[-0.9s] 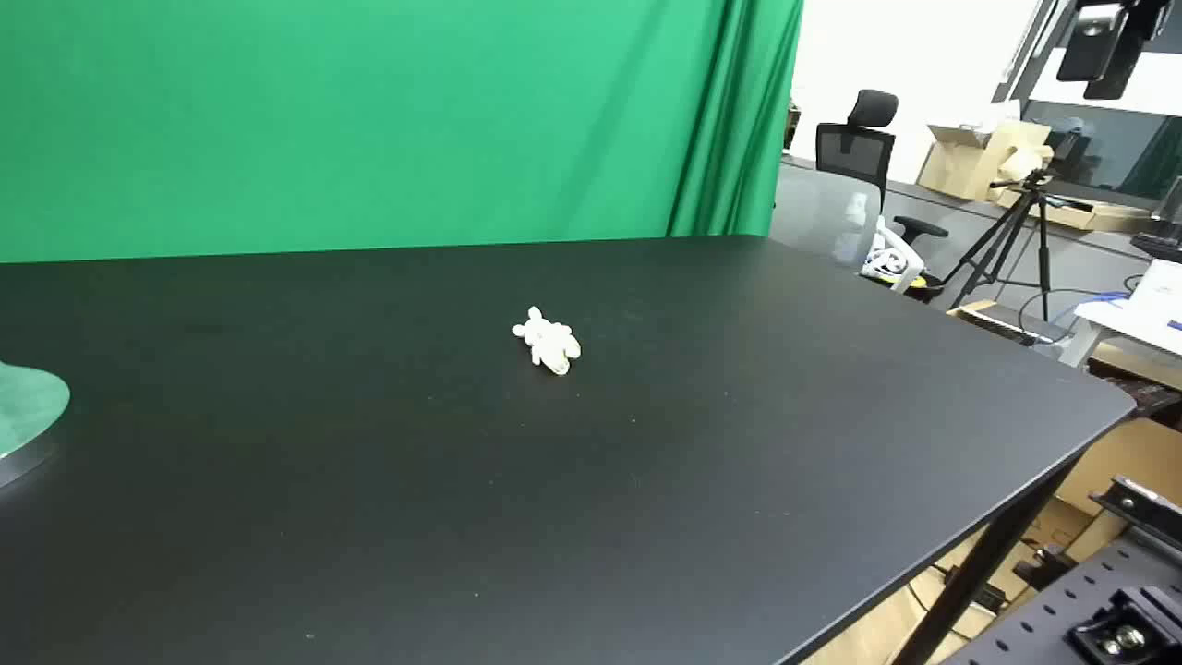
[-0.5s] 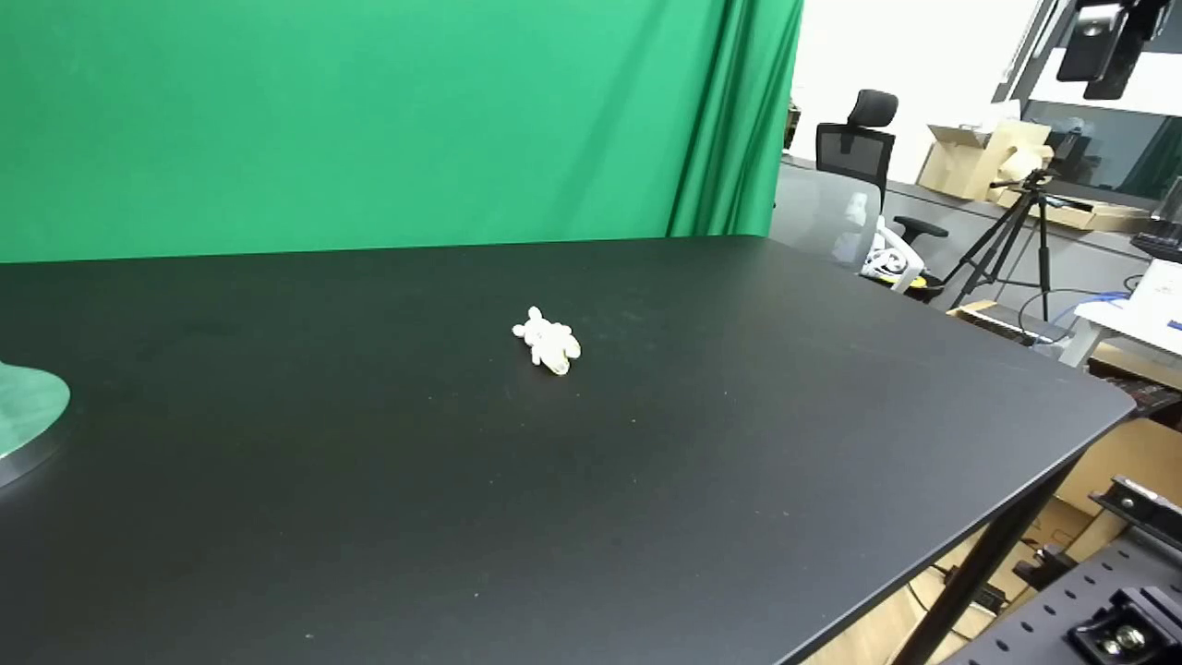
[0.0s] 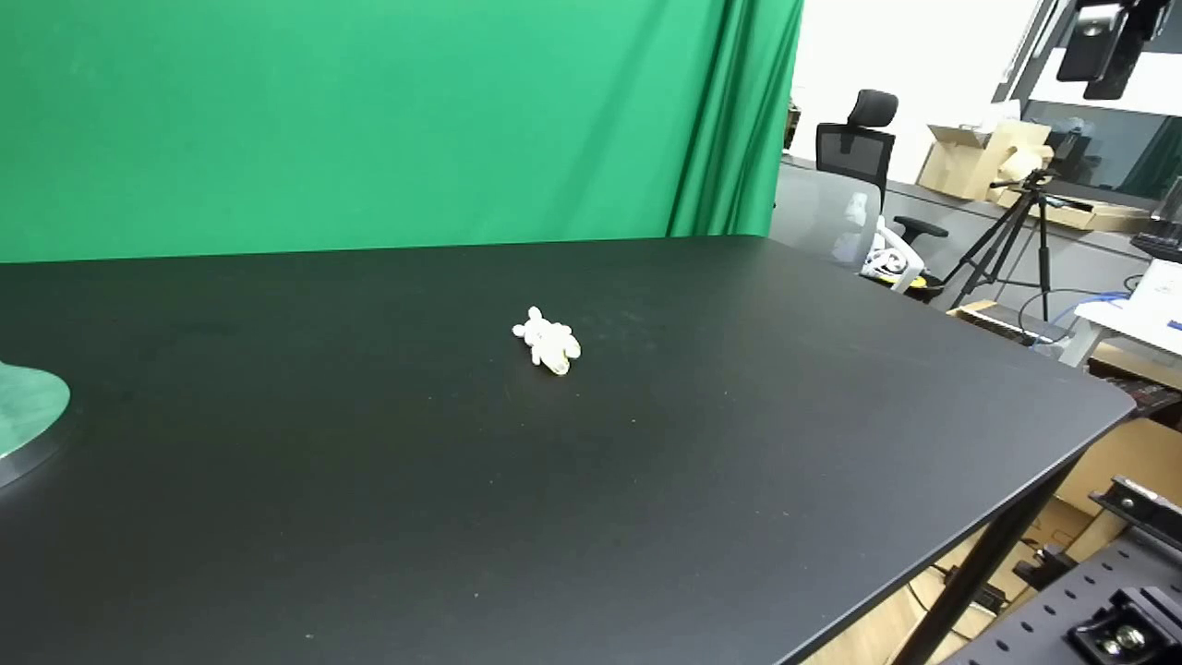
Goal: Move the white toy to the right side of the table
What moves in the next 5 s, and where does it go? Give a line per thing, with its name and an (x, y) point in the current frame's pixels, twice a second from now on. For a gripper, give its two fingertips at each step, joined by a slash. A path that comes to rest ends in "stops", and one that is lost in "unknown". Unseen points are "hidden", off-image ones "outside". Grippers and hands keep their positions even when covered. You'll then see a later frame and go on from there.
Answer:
small white plush toy: (547, 342) (547, 342) (547, 342) (547, 342) (547, 342) (547, 342) (549, 342) (559, 334) (584, 315) (649, 311) (715, 306)
black robot gripper: (1075, 79)/(1103, 96) (902, 126)/(944, 124) (766, 197)/(820, 189) (632, 270)/(698, 258) (570, 304)/(641, 289) (526, 329)/(599, 311) (534, 356)/(596, 338) (550, 355)/(584, 339) (579, 335)/(601, 324) (643, 331)/(667, 320) (707, 327)/(733, 316)

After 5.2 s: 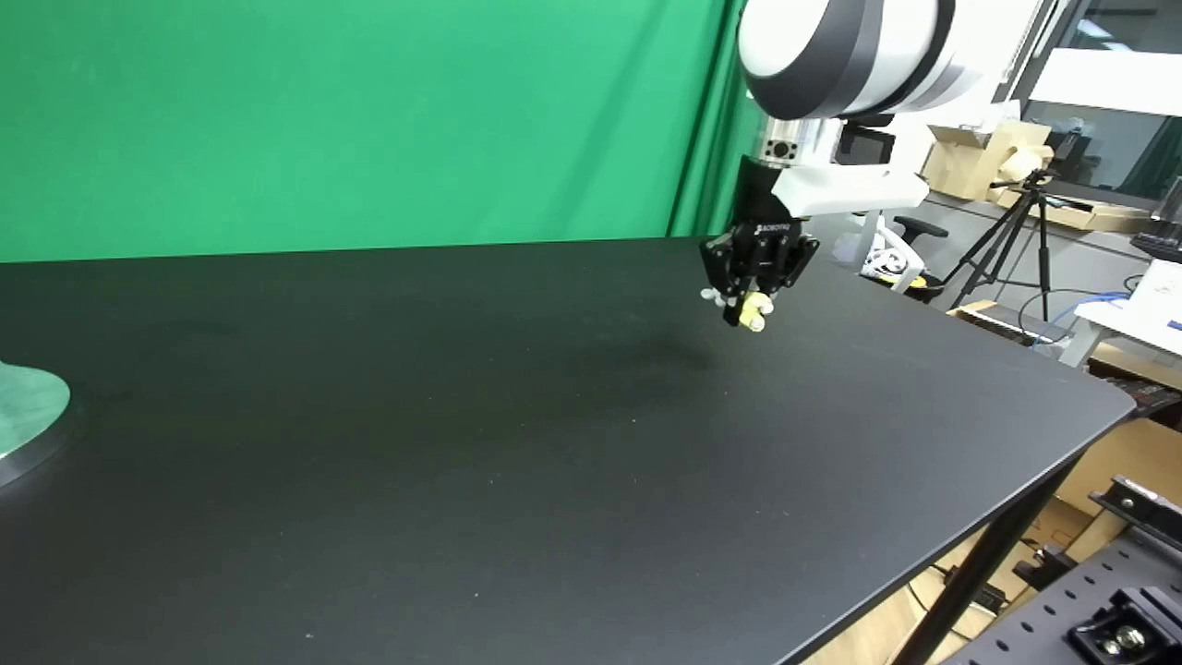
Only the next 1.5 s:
small white plush toy: (741, 305) (751, 331) (747, 339) (742, 345)
black robot gripper: (733, 325)/(759, 314) (740, 349)/(769, 336) (730, 324)/(779, 314) (720, 297)/(789, 290)

